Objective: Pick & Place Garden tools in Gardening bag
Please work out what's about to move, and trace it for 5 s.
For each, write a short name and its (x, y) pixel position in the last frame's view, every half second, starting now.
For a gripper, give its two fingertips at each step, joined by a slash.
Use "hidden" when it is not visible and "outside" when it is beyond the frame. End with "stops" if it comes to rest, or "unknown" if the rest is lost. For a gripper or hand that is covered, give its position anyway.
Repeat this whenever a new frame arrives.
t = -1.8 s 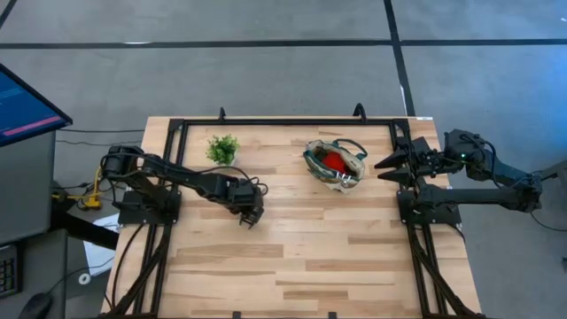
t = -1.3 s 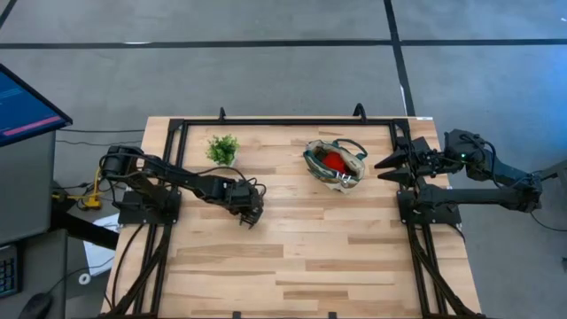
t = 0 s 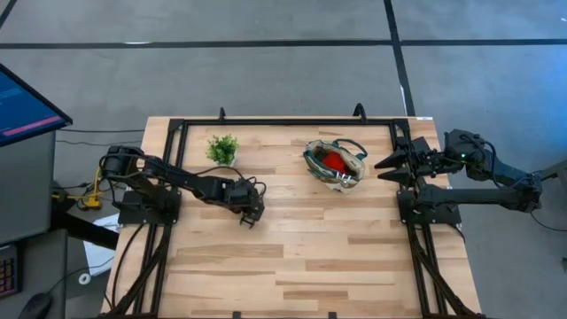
black-handled garden snips: (251, 214) (251, 213) (255, 204) (262, 189) (277, 154) (289, 144) (293, 145) (296, 148) stops
robot's left gripper: (249, 208)/(253, 210) (250, 209)/(251, 209) (252, 208)/(253, 208) (256, 188)/(257, 188) (269, 151)/(270, 151) (281, 141)/(282, 142) (284, 142)/(284, 143) (286, 146)/(287, 146) (284, 143)/(285, 144) (283, 142)/(286, 145) (278, 135)/(287, 140)
robot's right gripper: (376, 175)/(374, 167) (376, 175)/(374, 167) (376, 175)/(374, 167) (376, 170)/(373, 162) (358, 157)/(358, 151) (325, 141)/(328, 136) (302, 145)/(304, 141) (287, 137)/(289, 134) stops

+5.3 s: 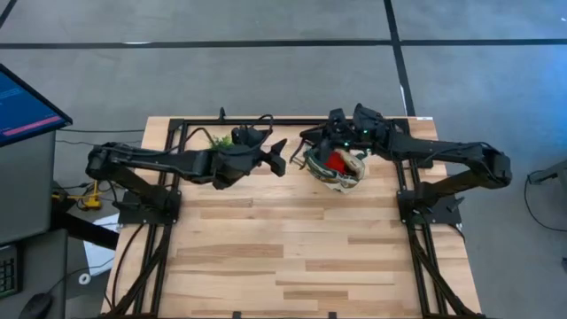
black-handled garden snips: (305, 150) (318, 152) (330, 154) (327, 158) stops
robot's left gripper: (272, 129)/(285, 137) (272, 129)/(286, 138) (273, 130)/(286, 138) (273, 130)/(286, 138) (273, 130)/(286, 138) (273, 130)/(286, 138) (272, 130)/(285, 138) (272, 130)/(285, 138) (272, 129)/(285, 138) (280, 137)/(288, 144) (273, 147)/(273, 147)
robot's right gripper: (299, 134)/(299, 134) (326, 125)/(327, 125) (322, 139)/(322, 138) (323, 148)/(323, 148) (327, 138)/(328, 138) (338, 148)/(338, 147) (332, 159)/(333, 158) (329, 154)/(331, 149) (334, 140)/(337, 131) (358, 127)/(358, 127) (368, 136)/(368, 136)

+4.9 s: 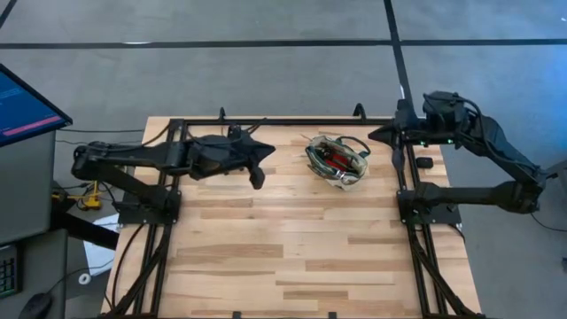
robot's left gripper: (274, 146)/(275, 147) (264, 149)/(264, 149) (258, 156)/(258, 156) (277, 155)/(277, 155) (256, 148)/(256, 148) (228, 155)/(228, 155) (206, 157)/(206, 157) (208, 163)/(208, 163) (213, 167)/(213, 168) stops
robot's right gripper: (368, 135)/(368, 134) (366, 147)/(366, 147) (385, 146)/(385, 146) (390, 142)/(390, 142) (393, 144)/(393, 144) (394, 143)/(394, 143) (394, 143)/(394, 143) (394, 143)/(394, 143) (426, 142)/(426, 142) (449, 144)/(449, 144) (443, 152)/(443, 152)

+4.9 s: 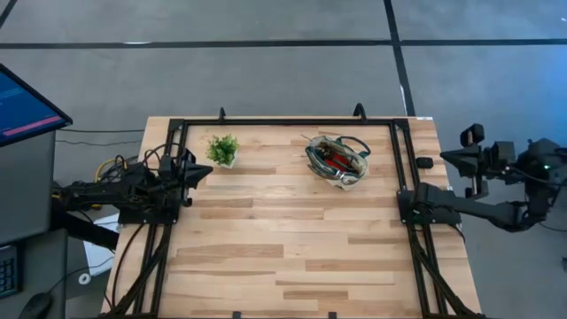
robot's right gripper: (439, 152)/(439, 152) (434, 153)/(434, 153) (397, 156)/(397, 156) (364, 166)/(364, 166) (359, 169)/(359, 169) (357, 173)/(357, 173) stops

